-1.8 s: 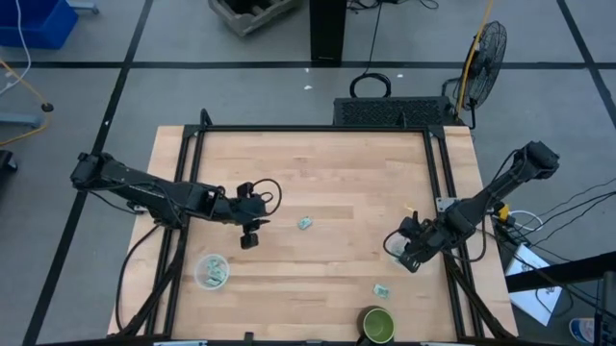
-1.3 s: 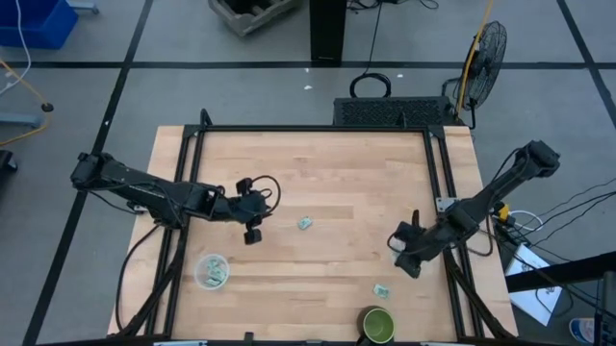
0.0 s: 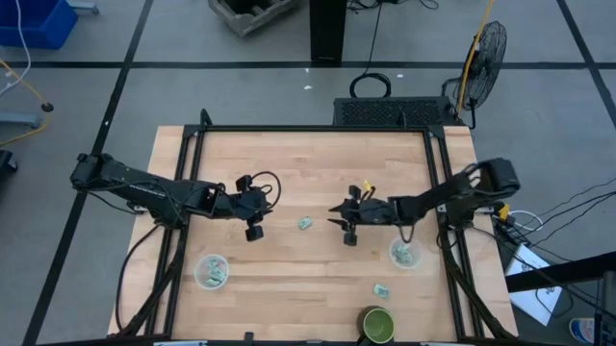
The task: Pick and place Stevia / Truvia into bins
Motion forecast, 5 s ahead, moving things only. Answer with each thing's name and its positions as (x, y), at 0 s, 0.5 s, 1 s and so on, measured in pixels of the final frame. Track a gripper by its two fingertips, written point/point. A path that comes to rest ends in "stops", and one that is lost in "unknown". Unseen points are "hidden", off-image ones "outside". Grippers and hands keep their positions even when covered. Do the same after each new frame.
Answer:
green sweetener packet: (305, 223) (305, 223) (305, 223) (305, 223) (302, 223) (277, 229) (225, 260) (221, 267) hidden hidden hidden
robot's left gripper: (272, 204)/(273, 210) (292, 222)/(293, 228) (301, 220)/(301, 225) (301, 219)/(301, 224) (300, 223)/(300, 225) (279, 228)/(279, 229) (218, 264)/(218, 265) (208, 265)/(210, 269) (209, 268)/(211, 273) (229, 258)/(230, 263) (237, 247)/(238, 252)
robot's right gripper: (328, 218)/(329, 211) (327, 211)/(329, 203) (327, 212)/(328, 205) (327, 213)/(328, 206) (327, 213)/(328, 206) (327, 213)/(329, 206) (327, 214)/(328, 207) (327, 218)/(327, 210) (340, 249)/(338, 239) (377, 284)/(372, 276) (390, 293)/(386, 284)

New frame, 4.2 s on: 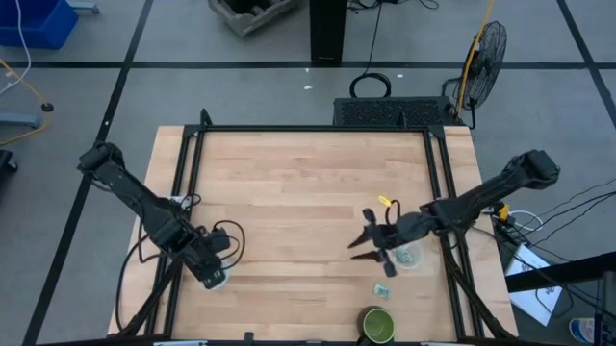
green sweetener packet: (381, 290) (381, 290) (380, 291) (379, 291) (376, 278) (374, 261) (388, 244) (399, 250) (400, 253) stops
robot's left gripper: (219, 263)/(221, 268) (233, 253)/(235, 257) (238, 245)/(239, 250) (242, 239)/(241, 244) (243, 236)/(243, 242) (243, 236)/(243, 242) (243, 236)/(243, 242) (243, 236)/(243, 242) (243, 236)/(243, 242) (231, 208)/(233, 213) (206, 182)/(206, 187)
robot's right gripper: (352, 257)/(349, 248) (385, 290)/(381, 282) (388, 297)/(384, 289) (382, 303)/(378, 295) (379, 297)/(379, 296) (372, 268)/(372, 268) (392, 244)/(392, 244) (403, 253)/(403, 252) (406, 268)/(406, 261) (395, 242)/(394, 235) (407, 225)/(405, 217)

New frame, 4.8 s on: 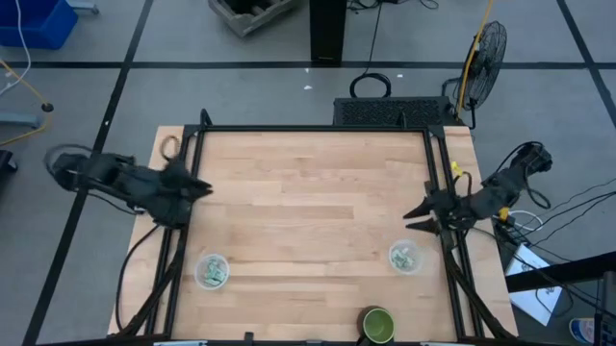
robot's left gripper: (215, 188)/(216, 193) (207, 190)/(206, 196) (217, 191)/(216, 197) (228, 193)/(228, 198) (240, 197)/(239, 202) stops
robot's right gripper: (407, 225)/(405, 217) (407, 220)/(404, 212) (413, 213)/(411, 204) (413, 206)/(412, 197) (413, 206)/(412, 197) (404, 226)/(402, 218) (398, 236)/(395, 228) (390, 223)/(388, 216) stops

